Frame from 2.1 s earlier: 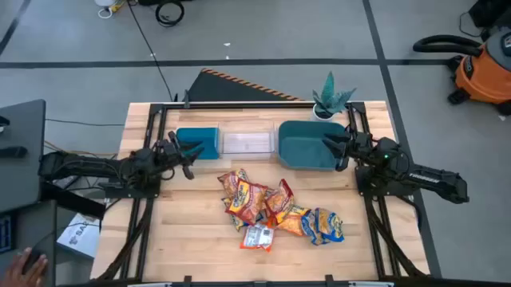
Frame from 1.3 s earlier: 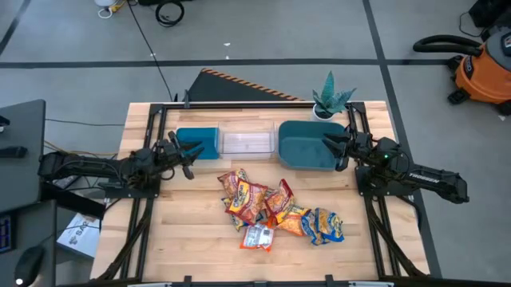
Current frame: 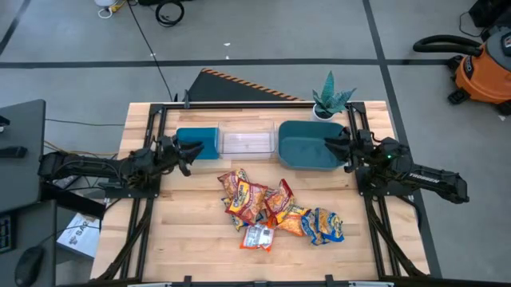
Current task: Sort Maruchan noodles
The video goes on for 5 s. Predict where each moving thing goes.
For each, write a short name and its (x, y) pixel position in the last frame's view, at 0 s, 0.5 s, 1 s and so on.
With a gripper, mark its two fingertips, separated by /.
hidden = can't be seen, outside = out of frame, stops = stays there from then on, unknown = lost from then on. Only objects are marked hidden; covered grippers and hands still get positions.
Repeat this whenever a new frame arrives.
blue Maruchan noodle packet: (315, 226) (315, 226) (315, 226) (315, 226) (315, 226) (315, 211) (317, 186) (318, 161) (319, 156) (318, 155) (314, 155)
robot's right gripper: (325, 144)/(324, 139) (317, 157)/(316, 153) (312, 185)/(311, 180) (305, 214)/(303, 205) (301, 223)/(299, 212) (303, 218)/(302, 217) (305, 197)/(305, 197) (315, 153)/(315, 152) (330, 136)/(330, 136) (319, 144)/(319, 143) (310, 152)/(311, 146)

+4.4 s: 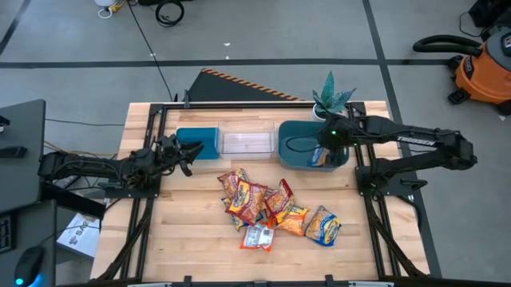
blue Maruchan noodle packet: (319, 155) (315, 155) (311, 154) stops
blue Maruchan noodle packet: (323, 226) (323, 226) (323, 226) (323, 226) (323, 226) (322, 224) (322, 218) (320, 205) (315, 183) (308, 158) (299, 149)
robot's right gripper: (322, 144)/(322, 143) (312, 144)/(313, 139) (314, 193)/(313, 185) (332, 220)/(332, 209) (323, 223)/(321, 214) (322, 220)/(321, 217) (323, 214)/(323, 213) (326, 202)/(326, 201) (323, 171)/(323, 171) (321, 141)/(321, 140) (295, 142)/(296, 141)

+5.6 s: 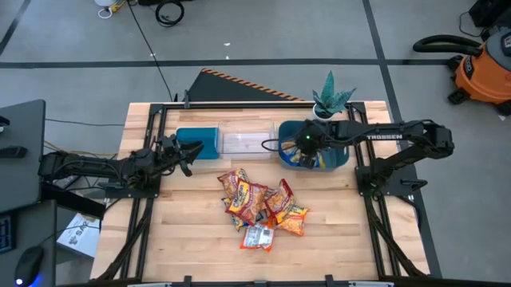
robot's left gripper: (202, 142)/(204, 146) (202, 142)/(204, 146) (202, 142)/(204, 146) (202, 142)/(204, 146) (202, 142)/(204, 146) (202, 142)/(204, 146) (202, 141)/(204, 145) (203, 165)/(201, 171) (210, 167)/(209, 173) (215, 175)/(214, 180) (216, 177)/(215, 182)
robot's right gripper: (300, 150)/(302, 145) (294, 143)/(298, 134) (288, 168)/(289, 158) (283, 194)/(282, 183) (288, 202)/(287, 192) (287, 196)/(286, 184) (287, 164)/(288, 153) (291, 158)/(292, 147) (291, 159)/(293, 149) (285, 167)/(286, 156) (285, 167)/(286, 156)

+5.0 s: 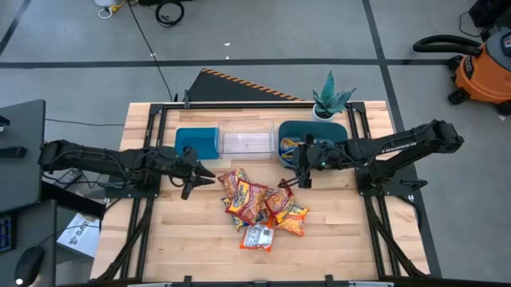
robot's left gripper: (216, 177)/(215, 182) (215, 173)/(214, 178) (218, 176)/(217, 181) (227, 196)/(226, 202) (229, 202)/(228, 209) (229, 202)/(228, 209) (230, 201)/(229, 207) (229, 208)/(228, 214) (229, 210)/(227, 216) (226, 211)/(223, 216) (231, 209)/(228, 213)

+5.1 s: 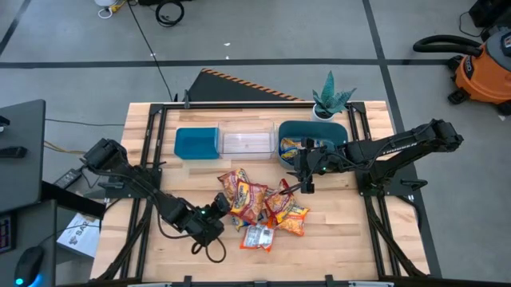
red Maruchan noodle packet: (248, 201) (248, 201) (248, 201) (245, 196) (236, 179) (237, 146) (244, 132) (246, 138) (240, 143) stops
robot's left gripper: (231, 209)/(228, 213) (235, 209)/(232, 213) (235, 209)/(234, 212) (233, 209)/(233, 209) (234, 174)/(234, 174) (240, 134)/(240, 134) (240, 125)/(240, 126) (248, 134)/(249, 135) (230, 145)/(230, 146) (232, 140)/(232, 148) (223, 156)/(223, 164)

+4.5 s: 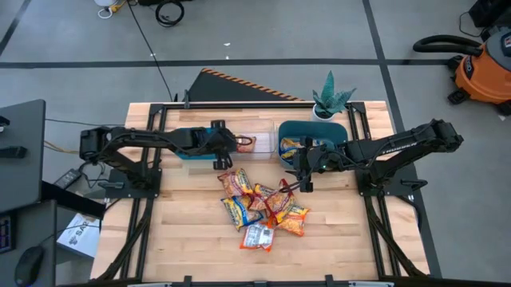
robot's left gripper: (232, 140)/(232, 148) (223, 156)/(223, 164) (210, 179)/(210, 188) (212, 187)/(212, 196) (217, 189)/(216, 197) (226, 197)/(225, 205) (230, 200)/(228, 209) (231, 201)/(230, 209) (238, 204)/(235, 213) (244, 206)/(241, 215) (246, 210)/(243, 218)

